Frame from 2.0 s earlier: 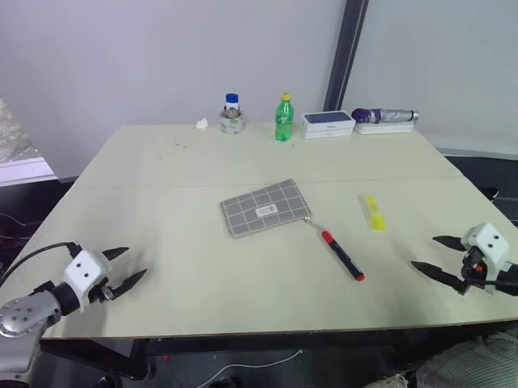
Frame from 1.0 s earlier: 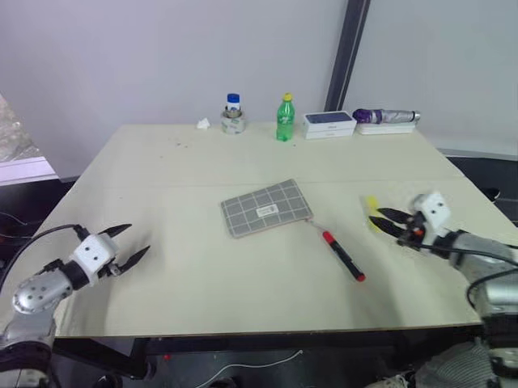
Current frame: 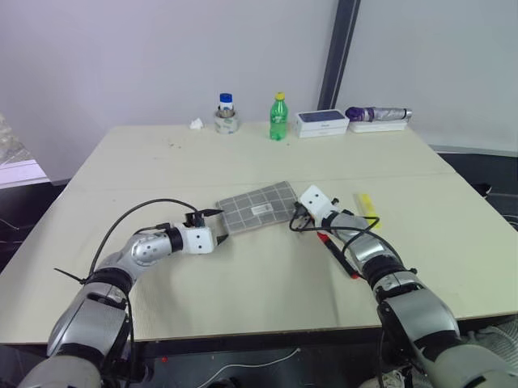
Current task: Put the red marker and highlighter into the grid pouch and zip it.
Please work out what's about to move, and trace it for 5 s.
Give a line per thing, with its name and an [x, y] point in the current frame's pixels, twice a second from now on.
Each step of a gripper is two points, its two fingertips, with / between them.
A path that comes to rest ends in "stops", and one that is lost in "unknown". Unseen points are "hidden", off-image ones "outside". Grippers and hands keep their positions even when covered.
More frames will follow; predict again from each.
gray grid zipper pouch: [260, 207] [259, 206] [256, 203] [253, 205] [248, 204] [247, 202] [253, 201] [261, 214] [259, 209] stops
left gripper: [224, 210]/[229, 234] [236, 217]/[236, 227] [235, 218]/[235, 224] [230, 219]/[230, 225] [225, 217]/[226, 223] [224, 216]/[226, 221] [226, 211]/[228, 216] [229, 209]/[231, 214] [231, 220]/[233, 224] stops
right gripper: [295, 203]/[293, 213] [293, 205]/[292, 212] [286, 198]/[290, 207] [287, 217]/[285, 220] [292, 215]/[289, 216] [282, 211]/[279, 214] [249, 214]/[247, 217] [228, 221]/[227, 225] [227, 223]/[226, 227] [248, 213]/[238, 243] [327, 219]/[317, 218]

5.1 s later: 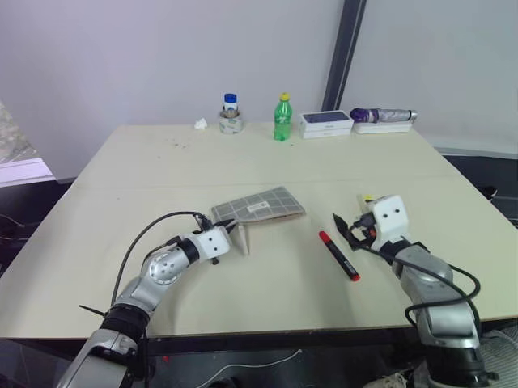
gray grid zipper pouch: [259, 207] [264, 208] [261, 206] [273, 202] [272, 205] [273, 207] [271, 208] [270, 210] [270, 212] [275, 214] [278, 218]
red-capped black marker: [339, 255] [339, 255] [339, 255] [339, 255] [336, 255] [336, 255] [335, 255] [335, 255] [321, 243] [298, 237] [289, 231]
yellow highlighter: [374, 212] [378, 211] [359, 216] [314, 224] [298, 217] [275, 209] hidden hidden hidden hidden hidden
left gripper: [235, 219]/[236, 224] [240, 218]/[241, 223] [237, 219]/[239, 224] [244, 209]/[245, 213] [247, 213]/[248, 217] [253, 208]/[254, 213] [247, 212]/[248, 217] [243, 215]/[244, 220] [242, 217]/[244, 222] [249, 221]/[250, 226] [256, 224]/[256, 230]
right gripper: [342, 220]/[333, 213] [384, 209]/[368, 213] [359, 218]/[351, 222] [321, 221]/[313, 233] [297, 211]/[292, 221] [274, 196]/[264, 213] [300, 211]/[289, 237] [325, 240]/[316, 253] [327, 246]/[320, 251] [303, 237]/[298, 244] [285, 227]/[280, 233]

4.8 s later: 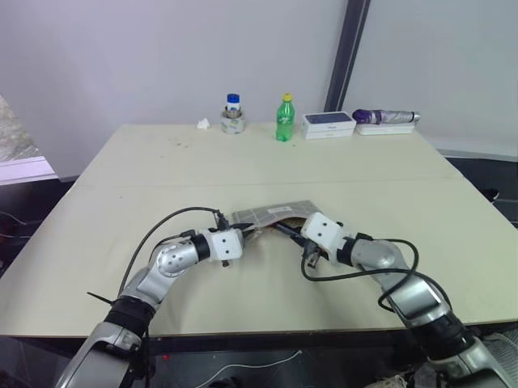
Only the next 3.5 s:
gray grid zipper pouch: [278, 217] [279, 221] [282, 220] [286, 220] [288, 219] [285, 220] [276, 221] [274, 224]
left gripper: [254, 224]/[255, 230] [258, 223]/[258, 230] [260, 224]/[260, 230] [262, 224]/[262, 230] [264, 224]/[264, 230] [254, 222]/[255, 230] [232, 212]/[239, 228] [200, 202]/[219, 227]
right gripper: [293, 229]/[289, 236] [274, 224]/[266, 230] [267, 228]/[261, 235] [261, 233]/[256, 240] [257, 239]/[254, 243] [319, 237]/[315, 241] [337, 231]/[325, 243] [350, 222]/[332, 244]

